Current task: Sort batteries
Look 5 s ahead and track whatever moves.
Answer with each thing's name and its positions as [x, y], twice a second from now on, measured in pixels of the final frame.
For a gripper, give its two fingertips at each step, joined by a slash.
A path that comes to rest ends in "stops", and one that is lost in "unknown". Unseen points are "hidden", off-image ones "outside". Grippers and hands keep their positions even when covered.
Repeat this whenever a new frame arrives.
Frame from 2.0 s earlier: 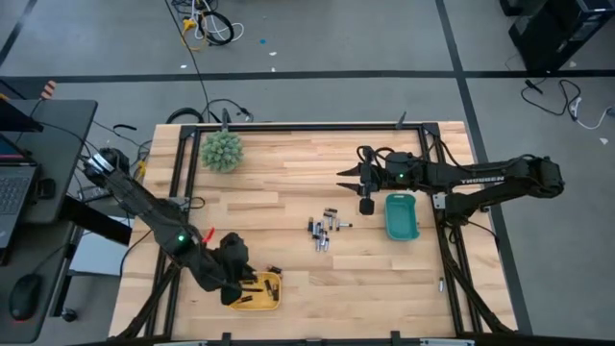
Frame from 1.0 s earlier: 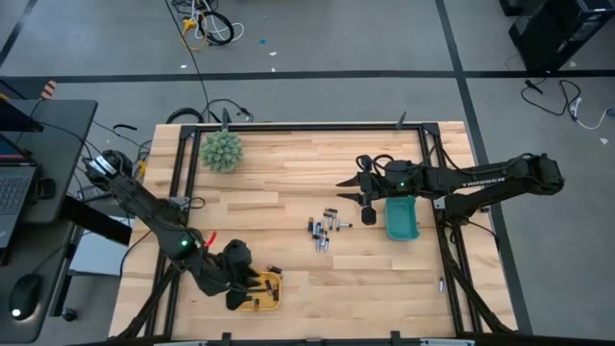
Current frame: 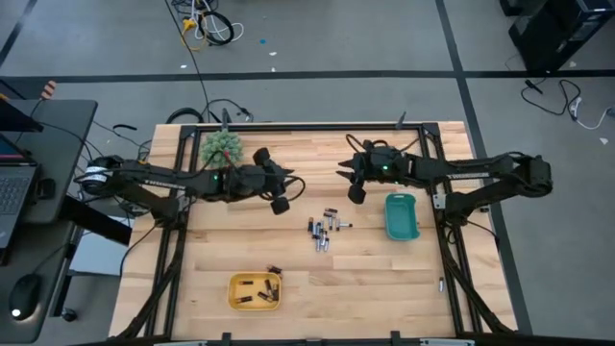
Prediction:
robot's left gripper: [294, 172]/[297, 179] [293, 177]/[295, 183] [294, 178]/[297, 184] [296, 183]/[298, 189] [296, 183]/[298, 189] [296, 183]/[298, 189] [296, 183]/[298, 189] [300, 192]/[301, 198] [303, 194]/[304, 200] stops
robot's right gripper: [336, 173]/[338, 166] [326, 196]/[326, 189] [332, 204]/[331, 198] [331, 209]/[331, 203] [331, 201]/[331, 195] [327, 198]/[327, 191] [335, 207]/[335, 201] stops

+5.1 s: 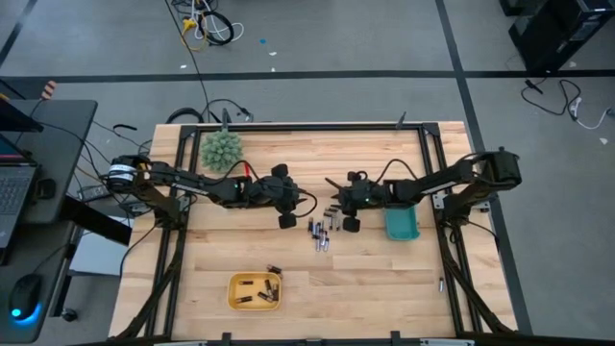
black and copper battery: [331, 210] [331, 210] [331, 210] [330, 211] [330, 210] [330, 209] [327, 205] [325, 196] [319, 195] stops
robot's right gripper: [331, 206]/[331, 200] [331, 211]/[332, 205] [333, 208]/[334, 202] [329, 212]/[330, 206] [331, 213]/[332, 207] [334, 208]/[335, 204] [332, 208]/[332, 207] [329, 197]/[329, 196] [320, 196]/[320, 196] stops

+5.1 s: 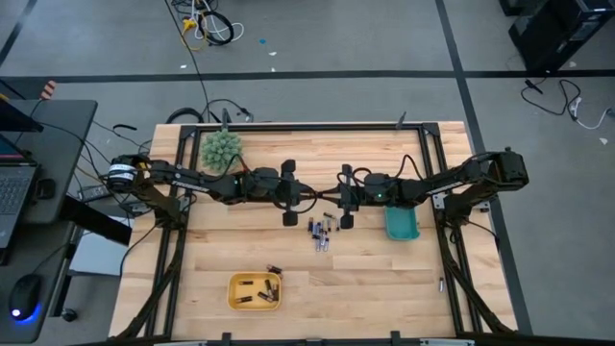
black and copper battery: [317, 195] hidden hidden hidden hidden [246, 295] [245, 295] [244, 295] [244, 295] hidden hidden
robot's left gripper: [316, 194]/[316, 195] [280, 225]/[280, 226] [239, 272]/[239, 274] [238, 284]/[237, 286] [243, 277]/[243, 282] [246, 276]/[244, 281] [254, 256]/[252, 261] [275, 252]/[275, 257] [281, 266]/[280, 272] [284, 275]/[283, 280] [269, 275]/[268, 280]
robot's right gripper: [318, 196]/[318, 194] [326, 188]/[327, 182] [326, 188]/[326, 181] [325, 188]/[326, 181] [325, 188]/[326, 182] [325, 191]/[326, 184] [320, 204]/[320, 197] [309, 238]/[310, 231] [298, 262]/[297, 255] [308, 267]/[308, 261] [308, 268]/[308, 262]

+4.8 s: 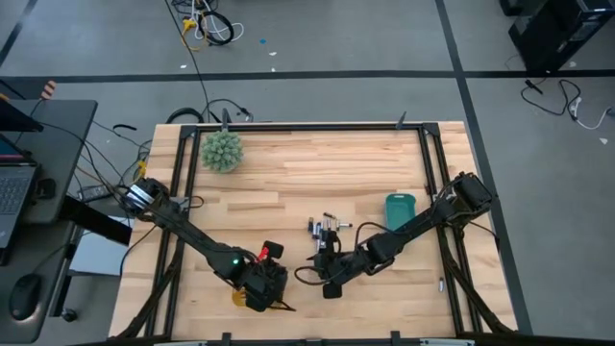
black and copper battery: hidden hidden [275, 269] [275, 269] [275, 269] [275, 269] [275, 269] [276, 253] [278, 232] [280, 211] [283, 189]
robot's left gripper: [281, 275]/[279, 280] [261, 277]/[260, 282] [251, 275]/[250, 281] [253, 269]/[252, 274] [258, 248]/[258, 253] [262, 243]/[263, 248] [263, 243]/[263, 248] [262, 243]/[263, 248] [255, 249]/[256, 254] [251, 227]/[253, 231] [249, 222]/[251, 226]
robot's right gripper: [308, 268]/[308, 262] [303, 266]/[303, 260] [297, 260]/[297, 256] [294, 269]/[294, 267] [287, 277]/[287, 277] [285, 278]/[285, 278] [283, 285]/[283, 285] [279, 274]/[279, 274] [277, 264]/[277, 264] [281, 201]/[281, 201] [283, 194]/[283, 194]

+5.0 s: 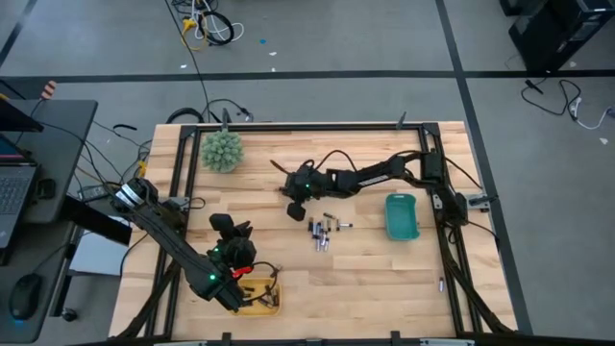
black and copper battery: [283, 189] hidden [284, 133] stops
robot's left gripper: [249, 222]/[251, 226] [251, 217]/[253, 222] [250, 218]/[252, 222] [251, 201]/[254, 205] [262, 216]/[263, 219] [240, 172]/[241, 172] [257, 168]/[257, 168] [265, 145]/[265, 145] [269, 126]/[269, 126] [281, 131]/[281, 131] [279, 133]/[279, 133]
robot's right gripper: [283, 194]/[283, 194] [284, 158]/[284, 158] [283, 159]/[283, 159] [295, 122]/[295, 122] [299, 128]/[299, 128] [288, 126]/[288, 126] [285, 130]/[285, 130] [287, 130]/[287, 130] [291, 135]/[291, 135] [311, 111]/[311, 111] [323, 101]/[323, 101]

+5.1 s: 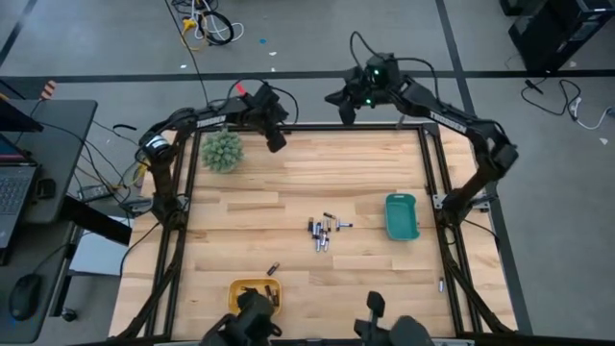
black and copper battery: [284, 133] hidden hidden hidden hidden [284, 133] [285, 135] [286, 137] [286, 140] [285, 144] [283, 150]
robot's left gripper: [280, 134]/[280, 134] [292, 131]/[292, 131] [294, 137]/[294, 137] [292, 131]/[292, 131] [279, 130]/[279, 130] [284, 135]/[284, 135] [287, 131]/[287, 131] [282, 135]/[282, 135] [287, 143]/[287, 143] [288, 146]/[288, 146] [284, 150]/[284, 150]
robot's right gripper: [325, 100]/[325, 100] [326, 111]/[326, 111] [326, 113]/[326, 113] [327, 116]/[327, 116] [327, 116]/[327, 116] [327, 116]/[327, 116] [327, 116]/[327, 116] [325, 119]/[325, 119] [325, 122]/[325, 122] [325, 124]/[325, 124] [323, 128]/[323, 128]

